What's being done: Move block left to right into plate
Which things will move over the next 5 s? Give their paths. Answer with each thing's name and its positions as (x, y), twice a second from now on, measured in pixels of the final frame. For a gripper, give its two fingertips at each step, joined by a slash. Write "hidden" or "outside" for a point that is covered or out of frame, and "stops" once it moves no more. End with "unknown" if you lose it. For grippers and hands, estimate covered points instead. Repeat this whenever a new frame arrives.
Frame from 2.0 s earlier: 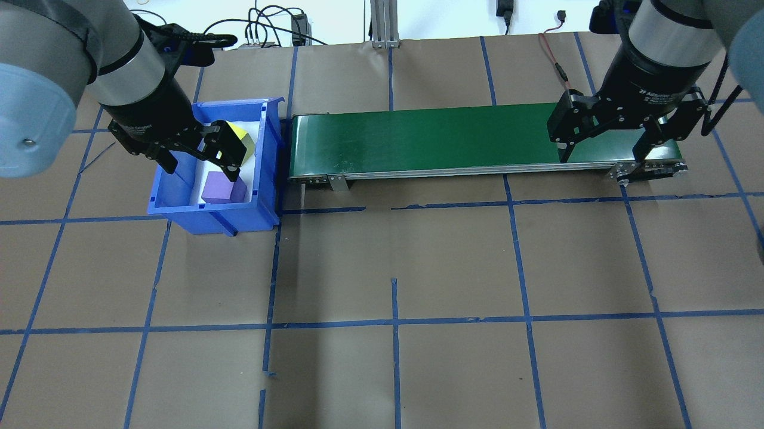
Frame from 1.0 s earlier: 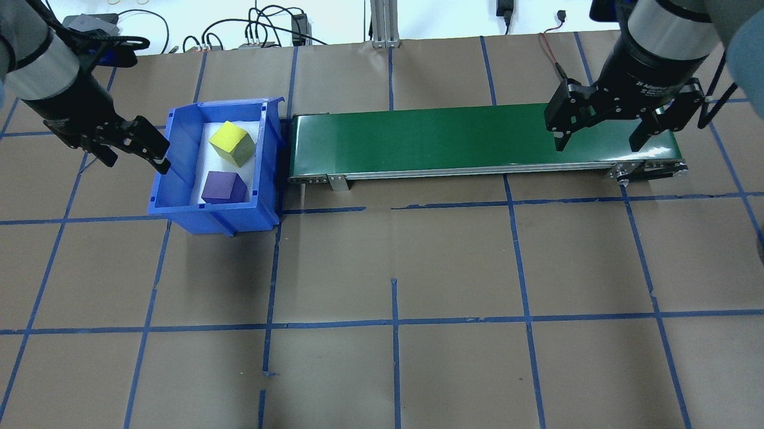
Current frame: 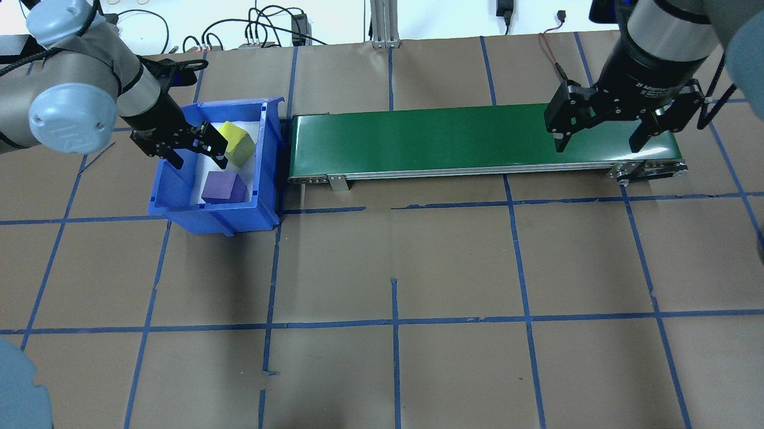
purple cube: (223, 188) (223, 188) (223, 188) (213, 162) (217, 102) (277, 104) (305, 121) (320, 135) (336, 133) (350, 132) (368, 131)
left gripper: (179, 166)/(223, 166) (191, 185)/(233, 185) (202, 198)/(237, 196) (195, 169)/(231, 170) (198, 108)/(240, 110) (258, 110)/(297, 113) (284, 127)/(321, 129) (284, 129)/(326, 130) (224, 109)/(275, 110) (184, 114)/(233, 109) (188, 139)/(232, 120)
right gripper: (559, 150)/(634, 150) (558, 151)/(634, 151) (558, 157)/(632, 157) (557, 157)/(632, 157) (557, 157)/(632, 157) (557, 157)/(632, 157) (557, 158)/(632, 158) (557, 158)/(632, 158) (557, 158)/(632, 158) (568, 153)/(640, 154) (596, 139)/(664, 143)

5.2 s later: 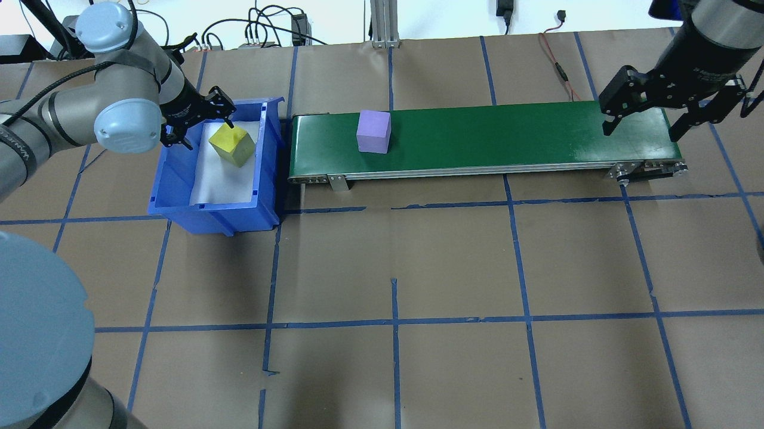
purple cube: (374, 131) (390, 130) (407, 130) (424, 129) (440, 128) (452, 127) (468, 127) (488, 126) (503, 125) (516, 125) (533, 124)
yellow cube: (232, 144) (232, 144) (234, 143) (239, 136) (225, 110) (222, 89) (261, 105) (295, 127) (297, 127) (304, 126) (323, 125)
left gripper: (190, 148)/(232, 124) (202, 150)/(239, 122) (213, 149)/(246, 121) (225, 144)/(250, 121) (203, 112)/(232, 93) (198, 88)/(229, 69) (237, 103)/(268, 86) (273, 124)/(304, 110) (275, 124)/(308, 111) (266, 119)/(308, 105) (251, 105)/(299, 89)
right gripper: (605, 133)/(672, 139) (622, 138)/(677, 143) (602, 131)/(648, 136) (579, 117)/(619, 124) (566, 112)/(602, 119) (564, 113)/(600, 121) (563, 117)/(599, 125) (563, 119)/(598, 127) (563, 119)/(598, 127) (564, 117)/(599, 125) (565, 111)/(600, 118)

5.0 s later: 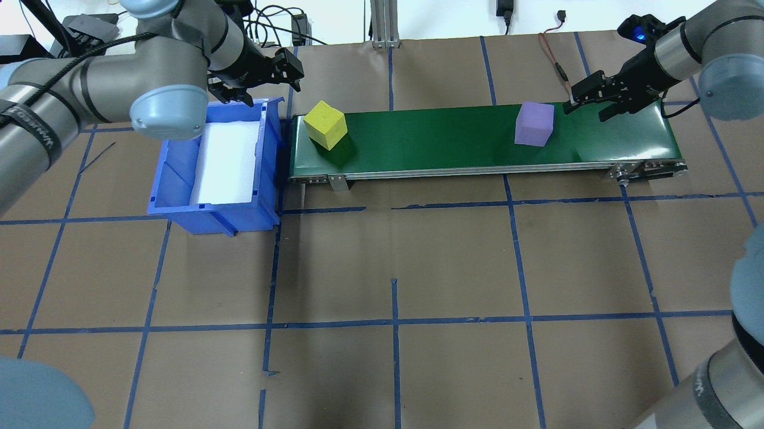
purple cube: (534, 124) (554, 123) (568, 123) (582, 124) (667, 138) (754, 154) hidden hidden hidden hidden hidden
yellow cube: (325, 125) (344, 124) (358, 124) (374, 123) (391, 122) (405, 122) (418, 121) (434, 120) (452, 119) (468, 119) (481, 118)
left gripper: (250, 104)/(298, 88) (169, 105)/(228, 98) (139, 128)/(204, 127) (132, 139)/(199, 139) (127, 143)/(195, 144) (122, 147)/(191, 149) stops
right gripper: (565, 111)/(600, 118) (560, 114)/(595, 125) (556, 111)/(592, 123) (561, 118)/(603, 127) (645, 134)/(682, 141) (732, 149)/(763, 155) outside outside outside (642, 134)/(685, 143) (590, 108)/(631, 126)

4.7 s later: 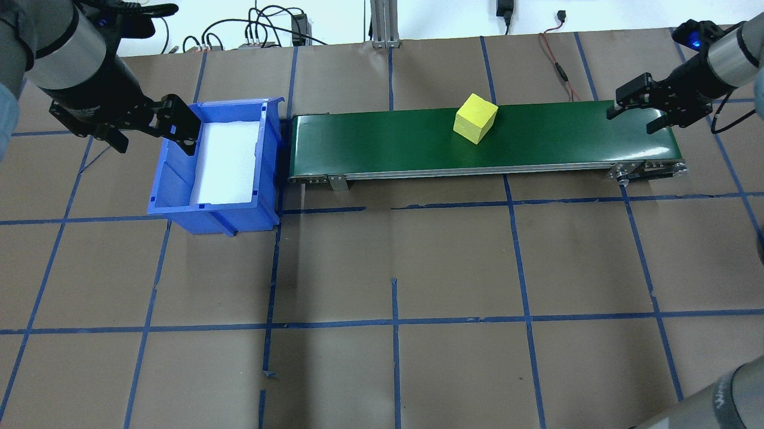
yellow cube: (475, 118) (488, 118) (494, 117) (520, 116) (540, 116) (555, 117) (577, 121) (664, 137) hidden hidden hidden
right gripper: (608, 116)/(648, 131) (573, 101)/(614, 121) (556, 95)/(596, 118) (542, 97)/(579, 122) (535, 99)/(572, 125) (536, 102)/(573, 127) (558, 115)/(598, 126) (641, 137)/(686, 135) outside outside outside

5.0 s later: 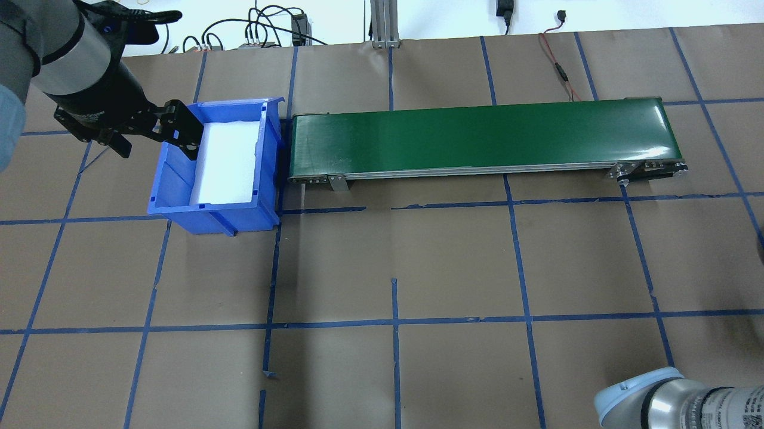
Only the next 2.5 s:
right gripper: outside outside (667, 204)/(725, 206) (589, 165)/(652, 164) (526, 166)/(595, 164) (524, 166)/(592, 164)

